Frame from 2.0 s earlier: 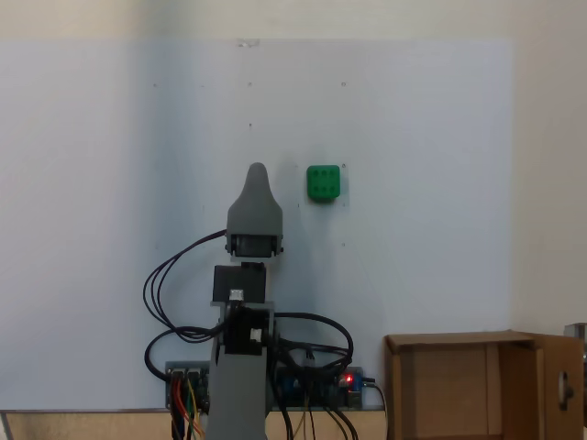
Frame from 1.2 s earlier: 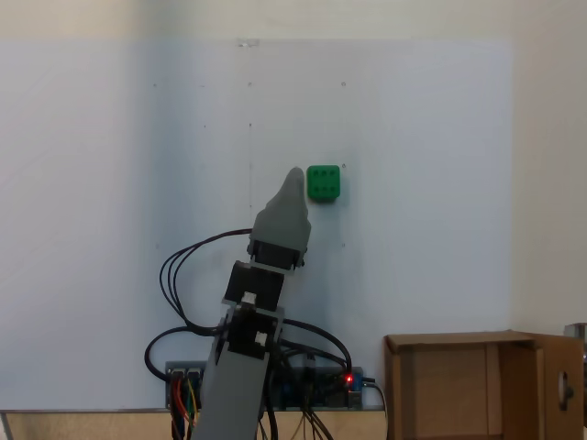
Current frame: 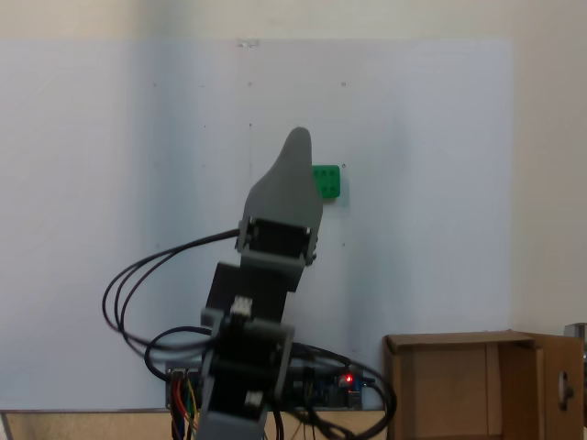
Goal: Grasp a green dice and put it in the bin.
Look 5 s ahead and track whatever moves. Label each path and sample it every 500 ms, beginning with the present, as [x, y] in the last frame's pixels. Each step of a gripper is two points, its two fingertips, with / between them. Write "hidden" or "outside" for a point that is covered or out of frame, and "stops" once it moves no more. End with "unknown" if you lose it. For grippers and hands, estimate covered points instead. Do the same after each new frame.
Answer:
grey robot gripper: [301, 129]/[299, 138] [293, 173]/[291, 181] [301, 167]/[299, 181] [329, 175]/[322, 196] [328, 174]/[320, 209] [325, 176]/[316, 216] [320, 160]/[314, 206] [321, 161]/[315, 208] [324, 159]/[317, 207] [327, 157]/[320, 205] [327, 160]/[321, 203]

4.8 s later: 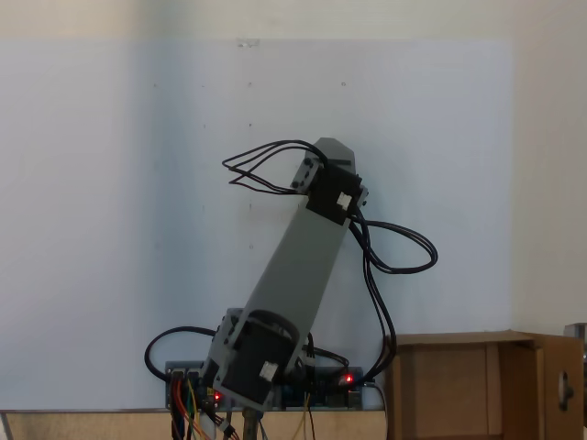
green dice: hidden hidden hidden hidden hidden [496, 375] [485, 369] hidden [468, 416] stops
grey robot gripper: [327, 158]/[321, 204] [326, 163]/[322, 201] [332, 161]/[327, 192] [368, 153]/[358, 186] [429, 248]/[407, 265] [489, 343]/[457, 345] [509, 382]/[463, 377] [504, 378]/[449, 371] [526, 186]/[516, 193] [322, 133]/[319, 141] [298, 130]/[296, 137]

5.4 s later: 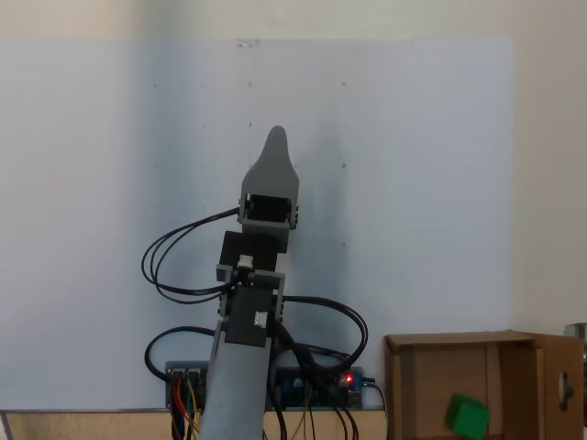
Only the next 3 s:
grey robot gripper: [279, 127]/[278, 134] [283, 130]/[283, 137] [268, 131]/[268, 137] [267, 143]/[267, 149] [266, 155]/[266, 160] [267, 160]/[266, 166] [268, 164]/[267, 170]

